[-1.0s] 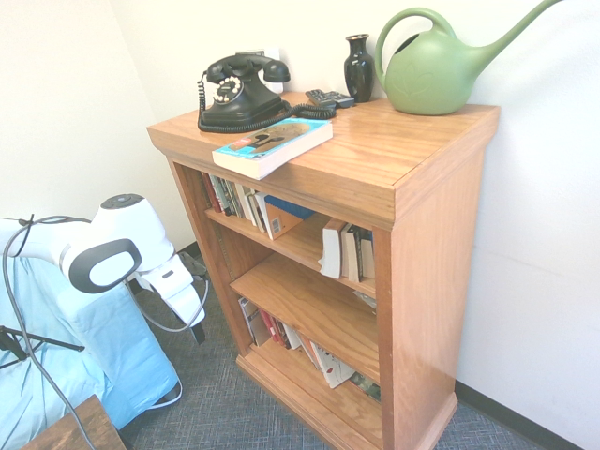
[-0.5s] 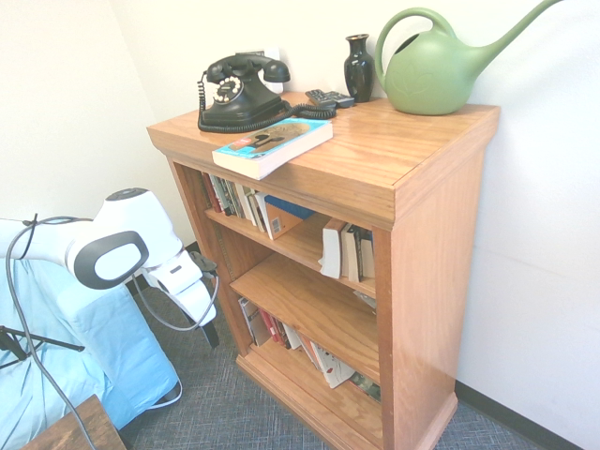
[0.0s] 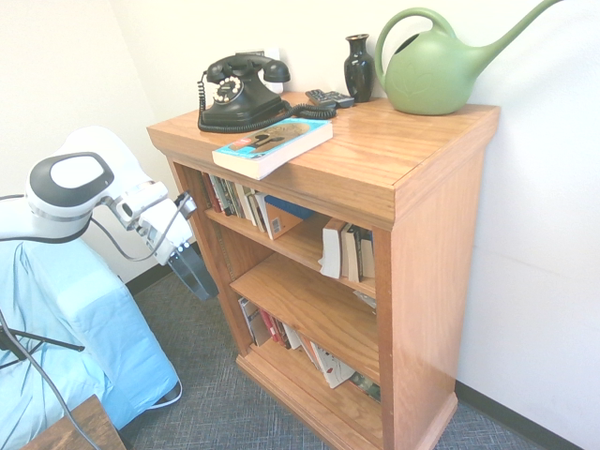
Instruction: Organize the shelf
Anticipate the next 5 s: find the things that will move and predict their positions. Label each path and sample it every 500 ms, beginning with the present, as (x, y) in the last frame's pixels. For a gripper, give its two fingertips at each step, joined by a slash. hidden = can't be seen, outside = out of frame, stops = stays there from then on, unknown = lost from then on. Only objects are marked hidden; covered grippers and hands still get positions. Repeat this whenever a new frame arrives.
turquoise paperback book: (273, 146) (273, 146) (273, 146) (273, 146) (273, 146) (273, 146) (274, 146) (274, 144) (276, 142) (249, 129) (185, 163)
gripper: (214, 292)/(205, 296) (200, 201)/(203, 231) (201, 160)/(209, 199) (215, 147)/(224, 188) (232, 141)/(241, 182) (242, 138)/(250, 178) (244, 141)/(251, 175) (246, 151)/(249, 167) (251, 157)/(253, 165) (224, 154)/(225, 161) (159, 207)/(161, 210)

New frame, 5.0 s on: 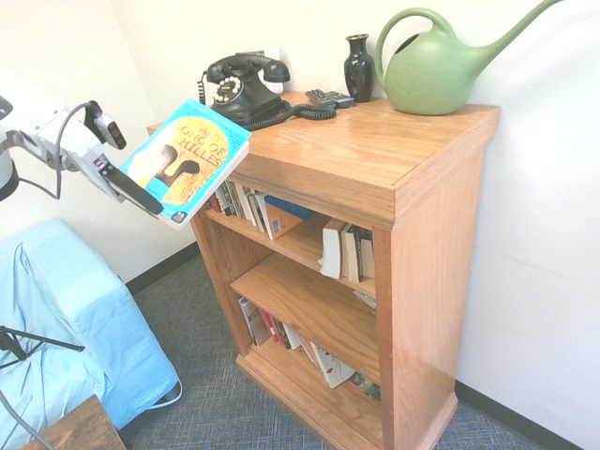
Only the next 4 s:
turquoise paperback book: (185, 163) (181, 215) (219, 240) (248, 243) (257, 237) (266, 232) (274, 226) (283, 221) (291, 217)
gripper: (159, 207)/(161, 210) (164, 263)/(164, 262) (204, 283)/(201, 282) (230, 283)/(227, 281) (244, 272)/(241, 271) (254, 268)/(251, 266) (262, 256)/(258, 254) (265, 248)/(261, 246) (272, 244)/(262, 241)

